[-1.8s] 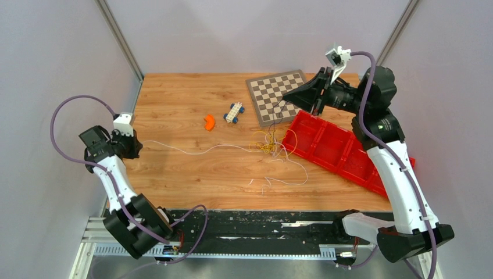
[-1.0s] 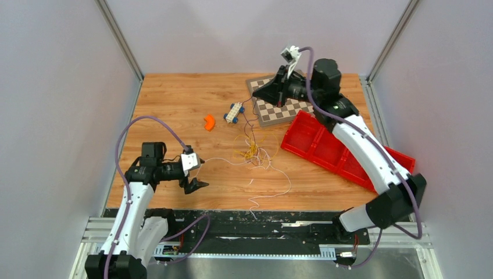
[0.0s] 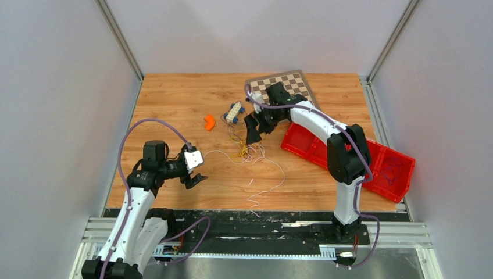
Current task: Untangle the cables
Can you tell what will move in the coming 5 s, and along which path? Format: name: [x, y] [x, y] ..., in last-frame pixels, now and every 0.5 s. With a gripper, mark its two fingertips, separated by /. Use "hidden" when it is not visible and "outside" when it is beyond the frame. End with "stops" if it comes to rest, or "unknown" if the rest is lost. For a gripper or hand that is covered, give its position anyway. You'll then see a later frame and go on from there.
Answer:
long white cable: [253, 171] [248, 170] [240, 164] [234, 169] [233, 170] [233, 170] [230, 169] [222, 167] [242, 177] [234, 172] [230, 170]
short white cable: [253, 153] [244, 149] [235, 138] [236, 143] [236, 143] [236, 144] [236, 143] [224, 140] [201, 121] [217, 125] [229, 143]
yellow cable: [244, 147] [233, 138] [220, 124] [224, 128] [223, 128] [221, 129] [222, 126] [226, 129] [232, 140] [228, 143] [227, 143]
dark purple cable: [233, 129] [228, 126] [221, 118] [227, 127] [227, 128] [227, 129] [228, 131] [220, 141] [230, 143] [226, 139] [225, 138]
robot's left gripper: [201, 158]/[208, 177] [200, 159]/[206, 177] [210, 162]/[212, 170] [220, 144]/[223, 148] [224, 145]/[226, 147] [226, 143]/[228, 145] [227, 142]/[227, 142] [226, 132]/[226, 132] [209, 99]/[209, 99] [201, 77]/[201, 77] [223, 116]/[223, 116]
robot's right gripper: [247, 144]/[258, 134] [242, 154]/[248, 147] [229, 130]/[230, 129] [230, 132]/[230, 131] [229, 131]/[230, 131] [228, 133]/[228, 133] [229, 130]/[229, 130] [227, 132]/[228, 132] [235, 143]/[235, 143] [235, 145]/[238, 143] [250, 125]/[258, 112]

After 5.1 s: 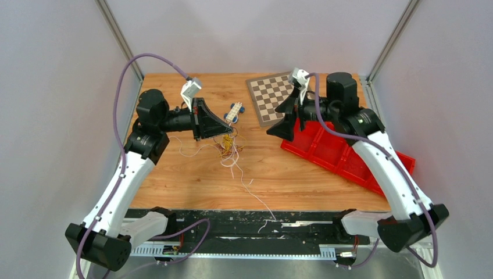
long white cable: [230, 170] [230, 170] [230, 170] [230, 170] [230, 170] [230, 170] [230, 170] [230, 170] [231, 168] [237, 161] [237, 164]
short white cable: [231, 151] [254, 153] [264, 164] [274, 156] [321, 144] [326, 145] [329, 142] [332, 134] stops
yellow cable: [227, 143] [226, 144] [226, 143] [226, 143] [226, 143] [226, 143] [226, 143] [226, 143] [225, 138] [220, 118] [219, 119]
dark purple cable: [226, 138] [225, 138] [223, 138] [224, 138] [226, 138] [226, 138] [226, 138] [225, 138] [224, 134] [226, 114] [224, 115]
robot's left gripper: [233, 129]/[233, 129] [260, 142]/[260, 142] [268, 140]/[268, 140] [265, 118]/[264, 126] [247, 114]/[251, 124] [242, 118]/[247, 128] [215, 130]/[224, 136] [196, 142]/[207, 139] [193, 142]/[203, 140] [208, 153]/[210, 158] [219, 143]/[221, 149]
robot's right gripper: [266, 131]/[274, 111] [261, 155]/[266, 129] [262, 152]/[263, 143] [286, 134]/[286, 133] [332, 131]/[332, 130] [331, 132]/[337, 127] [292, 143]/[303, 126] [234, 156]/[243, 140] [229, 146]/[231, 144] [228, 123]/[228, 122] [220, 129]/[221, 129]

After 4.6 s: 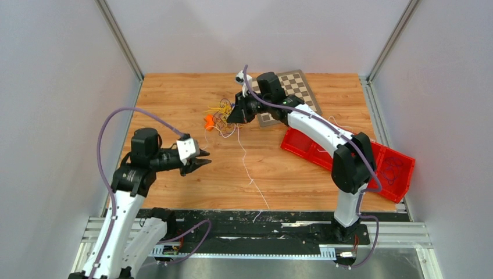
long white cable: [237, 160] [236, 165] [236, 168] [235, 168] [237, 164] [238, 151] [220, 123] [196, 115] [200, 133] [226, 136] [224, 124]
yellow cable: [220, 116] [219, 119] [218, 121] [218, 121] [223, 122] [236, 126] [244, 137] [241, 152] [241, 160] stops
dark purple cable: [226, 113] [223, 116] [221, 118] [221, 120] [227, 121] [243, 127] [254, 140] [251, 148] [250, 151] stops
robot's left gripper: [209, 154]/[211, 159] [219, 142]/[221, 149] [221, 141]/[223, 147] [228, 149]/[228, 149] [232, 152]/[232, 152] [239, 160]/[239, 160] [235, 124]/[235, 124] [174, 38]/[174, 38] [191, 41]/[191, 41] [231, 84]/[231, 84] [227, 60]/[227, 60]
robot's right gripper: [227, 122]/[228, 121] [220, 129]/[221, 129] [219, 129]/[220, 128] [221, 131]/[222, 131] [220, 132]/[221, 131] [236, 118]/[237, 118] [238, 126]/[242, 126] [232, 142]/[237, 142] [230, 142]/[240, 140] [245, 116]/[252, 98] [226, 125]/[229, 106]

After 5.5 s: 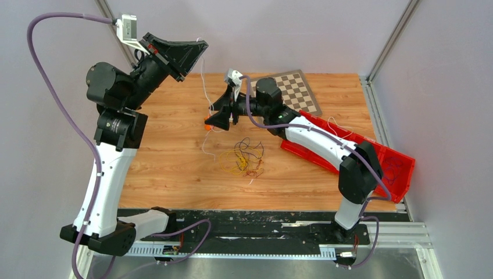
long white cable: [208, 110] [210, 98] [233, 85] [261, 93] [296, 111] [331, 129] [331, 138] [336, 139] [339, 143] [331, 142] [330, 143]
robot's left gripper: [205, 41]/[205, 41] [168, 38]/[168, 38] [238, 116]/[238, 116] [239, 104]/[246, 117] [225, 107]/[234, 117] [225, 112]/[234, 121] [222, 115]/[232, 125] stops
robot's right gripper: [206, 120]/[210, 109] [215, 105]/[216, 104] [237, 55]/[237, 55] [282, 86]/[282, 85] [329, 105]/[330, 104] [350, 112]/[350, 112] [341, 135]/[342, 135] [354, 131]/[355, 130] [355, 138]/[356, 138] [324, 132]/[325, 132] [335, 136]/[336, 136]

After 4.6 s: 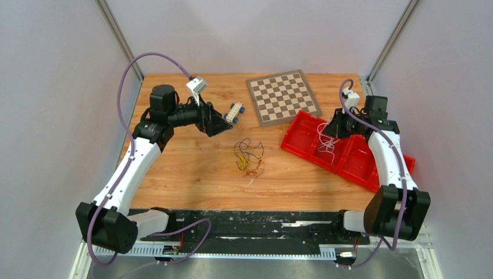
long white cable: [327, 141] [331, 143] [331, 148] [330, 150] [328, 152] [327, 153] [327, 153] [329, 151] [329, 150] [326, 156] [325, 160]
short white cable: [330, 138] [331, 137] [331, 142] [330, 145] [330, 145] [330, 145] [330, 145] [331, 142] [331, 142] [329, 147] [329, 151]
robot's right gripper: [323, 131]/[324, 131] [336, 137]/[337, 137] [324, 139]/[325, 138] [323, 145]/[326, 144] [325, 132]/[334, 129] [329, 136]/[338, 130] [334, 135]/[341, 129] [336, 127]/[342, 122] [340, 132]/[343, 130] [334, 136]/[335, 135] [322, 163]/[323, 163]

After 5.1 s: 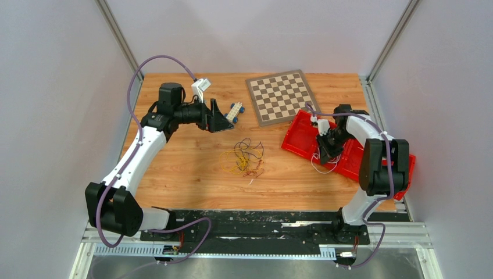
long white cable: [325, 160] [326, 159] [327, 154] [327, 153] [327, 156] [327, 156] [330, 152] [330, 149] [330, 147] [328, 150] [329, 152]
robot's left gripper: [223, 122]/[233, 125] [222, 123]/[233, 128] [222, 121]/[233, 126] [222, 121]/[233, 126] [222, 121]/[233, 126] [222, 122]/[232, 127] [222, 123]/[232, 127] [221, 122]/[232, 127] [219, 124]/[230, 129] [212, 129]/[225, 133] [212, 129]/[224, 134]
robot's right gripper: [322, 163]/[322, 163] [324, 149]/[325, 149] [329, 139]/[331, 138] [329, 128]/[344, 120] [314, 171]/[323, 163] [315, 175]/[321, 167] [325, 155]/[325, 154] [328, 147]/[328, 146] [330, 143]/[338, 136] [322, 142]/[334, 133] [317, 161]/[325, 156]

